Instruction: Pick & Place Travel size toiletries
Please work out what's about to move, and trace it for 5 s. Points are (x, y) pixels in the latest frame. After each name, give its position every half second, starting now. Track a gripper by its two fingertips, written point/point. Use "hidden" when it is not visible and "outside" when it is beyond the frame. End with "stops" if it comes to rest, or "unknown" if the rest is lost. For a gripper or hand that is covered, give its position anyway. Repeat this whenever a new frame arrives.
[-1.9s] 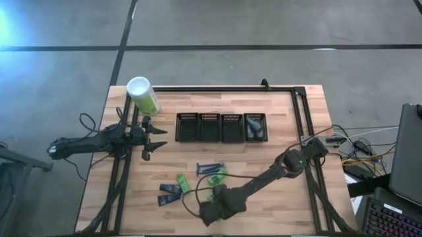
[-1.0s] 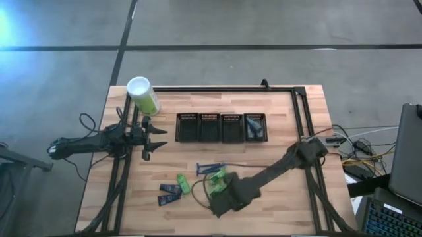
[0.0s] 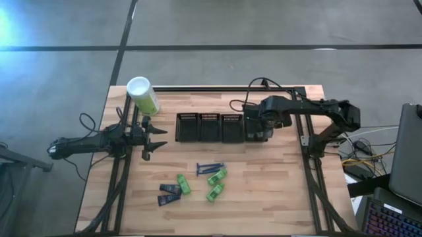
robot's left gripper: (167, 133)/(167, 142) (167, 133)/(167, 142) (167, 133)/(167, 142) (167, 133)/(167, 142) (167, 133)/(167, 142) (167, 133)/(167, 142) (166, 131)/(165, 139) (166, 138)/(162, 138) (164, 140)/(159, 140) (164, 127)/(161, 129) (168, 123)/(168, 124)
robot's right gripper: (262, 129)/(270, 127) (258, 135)/(265, 133) (253, 132)/(261, 131) (250, 131)/(261, 131) (250, 137)/(263, 135) (240, 148)/(253, 146) (234, 161)/(247, 160) (223, 178)/(234, 175) (222, 181)/(230, 172) (240, 164)/(241, 153) (261, 147)/(258, 136)

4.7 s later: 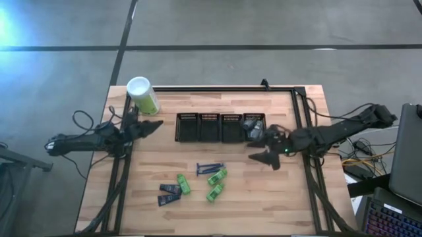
robot's left gripper: (164, 122)/(162, 123) (173, 127)/(174, 130) (174, 132)/(177, 138) (174, 145)/(175, 152) (172, 159)/(173, 167) (166, 176)/(163, 186) (165, 183)/(163, 193) (167, 184)/(165, 193) stops
robot's right gripper: (249, 157)/(247, 146) (268, 143)/(264, 132) (280, 138)/(275, 124) (272, 143)/(269, 130) (268, 147)/(266, 133) stops

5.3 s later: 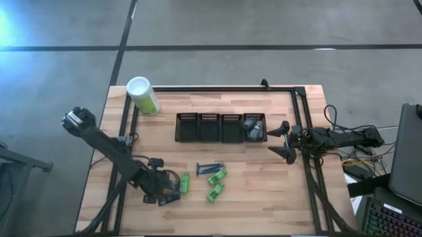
dark blue tube: (169, 186) (174, 169) (181, 143) (183, 127) (186, 125) (188, 126) (189, 127) stops
robot's left gripper: (165, 182)/(164, 188) (168, 170)/(169, 176) (177, 147)/(180, 151) (180, 131)/(184, 132) (184, 129)/(188, 129) (186, 131)/(191, 131) (185, 131)/(193, 130) (181, 138)/(187, 141) (174, 154)/(178, 161) (175, 170)/(177, 178) (175, 189)/(176, 198)

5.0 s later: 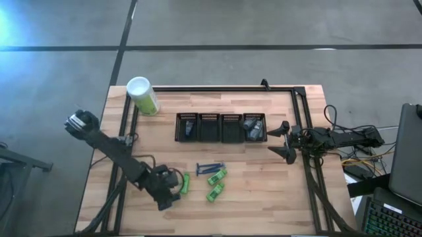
dark blue tube: (169, 199) hidden hidden hidden hidden hidden hidden hidden hidden (187, 128) (189, 130)
robot's left gripper: (175, 188)/(176, 197) (176, 193)/(177, 203) (179, 192)/(180, 202) (180, 192)/(181, 201) (180, 190)/(181, 200) (179, 191)/(180, 198) (178, 192)/(179, 198) (181, 173)/(182, 179) (191, 133)/(195, 137) (190, 114)/(195, 115) (192, 119)/(196, 120)

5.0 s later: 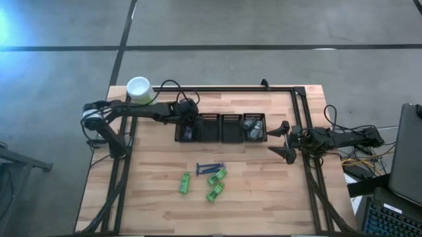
robot's left gripper: (192, 119)/(196, 120) (190, 117)/(196, 119) (188, 114)/(196, 116) (188, 123)/(195, 127) (182, 146)/(189, 151) (177, 160)/(185, 164) (177, 166)/(184, 171) (180, 170)/(187, 175) (180, 172)/(186, 177) (184, 184)/(192, 187) (183, 182)/(191, 185)

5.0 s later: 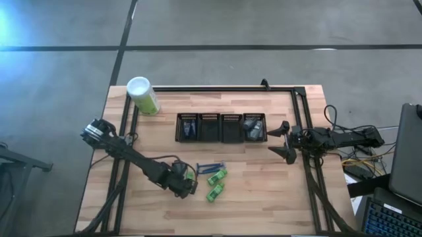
green travel bottle: (188, 182) (186, 180) (185, 178) (184, 176) (184, 175) (185, 174) (187, 172) (196, 161) hidden (205, 128) (206, 128)
robot's left gripper: (183, 182)/(191, 185) (181, 178)/(189, 181) (180, 177)/(186, 179) (181, 175)/(187, 177) (181, 173)/(187, 175) (182, 173)/(187, 175) (184, 172)/(190, 175) (194, 163)/(200, 166) (204, 146)/(209, 148) (204, 127)/(210, 128) (204, 123)/(210, 124)

